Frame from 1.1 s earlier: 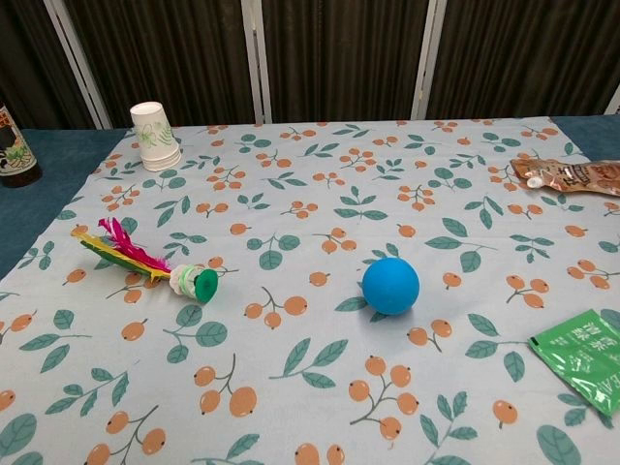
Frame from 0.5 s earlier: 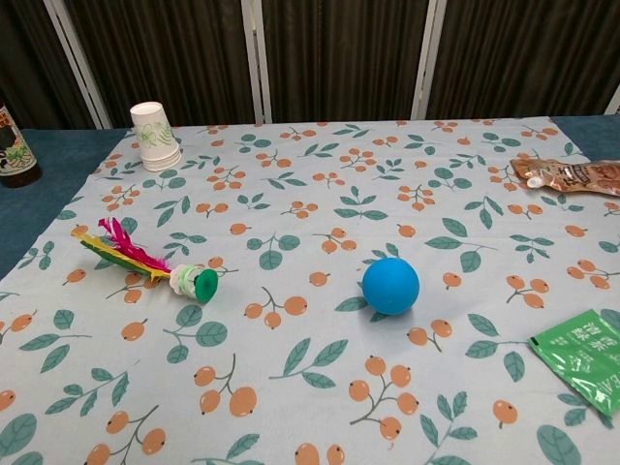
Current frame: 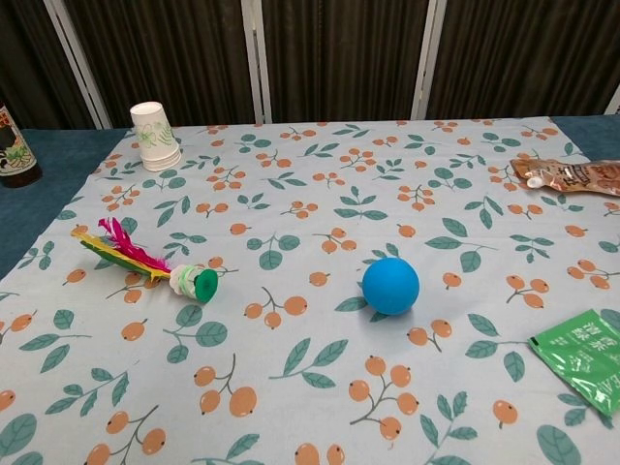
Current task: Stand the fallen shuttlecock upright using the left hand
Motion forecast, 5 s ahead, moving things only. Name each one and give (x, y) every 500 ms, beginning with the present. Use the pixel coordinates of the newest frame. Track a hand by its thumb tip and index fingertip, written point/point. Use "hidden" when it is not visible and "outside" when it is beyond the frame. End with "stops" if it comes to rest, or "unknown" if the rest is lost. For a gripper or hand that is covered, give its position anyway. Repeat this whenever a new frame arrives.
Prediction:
colorful feather shuttlecock: (148, 263) (148, 263) (148, 263) (148, 263) (148, 263) (148, 264) (146, 262) (153, 249) (171, 217) (184, 191) (208, 188)
left robot hand: outside (18, 229)/(29, 199) (51, 241)/(64, 221) (70, 245)/(81, 231) (83, 246)/(90, 237) (86, 246)/(93, 237) (88, 241)/(96, 229) (102, 214)/(109, 204) (136, 163)/(142, 155) (171, 139)/(179, 133) (197, 134)/(204, 129)

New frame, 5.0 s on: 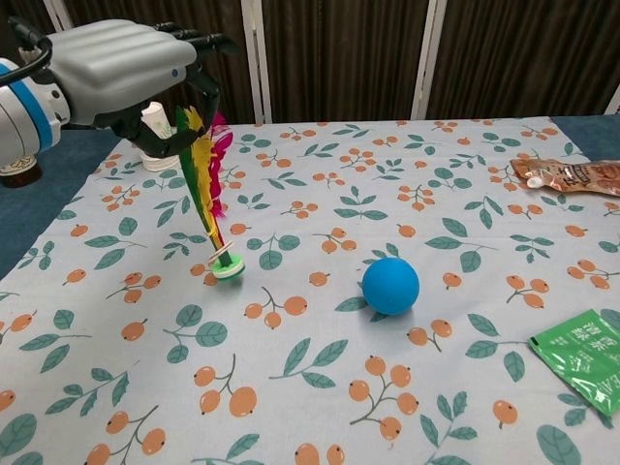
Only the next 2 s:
colorful feather shuttlecock: (208, 188) (222, 199) (242, 207) (244, 209) (245, 211)
left robot hand: (197, 134)/(204, 129) (212, 152)/(220, 146) (214, 148)/(243, 110) (202, 114)/(246, 33) outside

